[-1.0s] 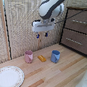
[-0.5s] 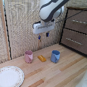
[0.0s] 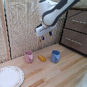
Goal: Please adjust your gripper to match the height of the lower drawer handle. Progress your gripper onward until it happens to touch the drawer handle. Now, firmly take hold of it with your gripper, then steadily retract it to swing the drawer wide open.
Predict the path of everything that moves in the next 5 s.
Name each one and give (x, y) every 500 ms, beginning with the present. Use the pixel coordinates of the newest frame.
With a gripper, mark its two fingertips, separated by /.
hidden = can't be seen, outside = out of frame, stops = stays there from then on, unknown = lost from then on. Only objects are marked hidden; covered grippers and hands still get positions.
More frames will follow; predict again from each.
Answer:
brown fabric drawer with metal handle: (76, 41) (76, 41) (76, 41) (76, 41) (76, 41) (76, 41) (76, 41) (76, 41) (76, 41) (75, 41) (74, 42)
gripper: (50, 35)/(44, 38) (53, 35)/(48, 40) (57, 34)/(52, 40) (62, 33)/(58, 40) (67, 33)/(63, 40) (70, 35)/(67, 42) (73, 37)/(70, 43) (75, 37)/(73, 43) (76, 39)/(73, 45) (75, 41)/(74, 43) (73, 41)/(73, 42)

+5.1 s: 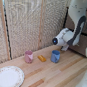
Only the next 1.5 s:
brown fabric drawer with metal handle: (74, 42) (72, 43) (71, 44) (70, 44)
gripper: (73, 42)/(72, 42) (71, 42)/(70, 43) (68, 43)/(68, 44) (67, 41)/(66, 43)

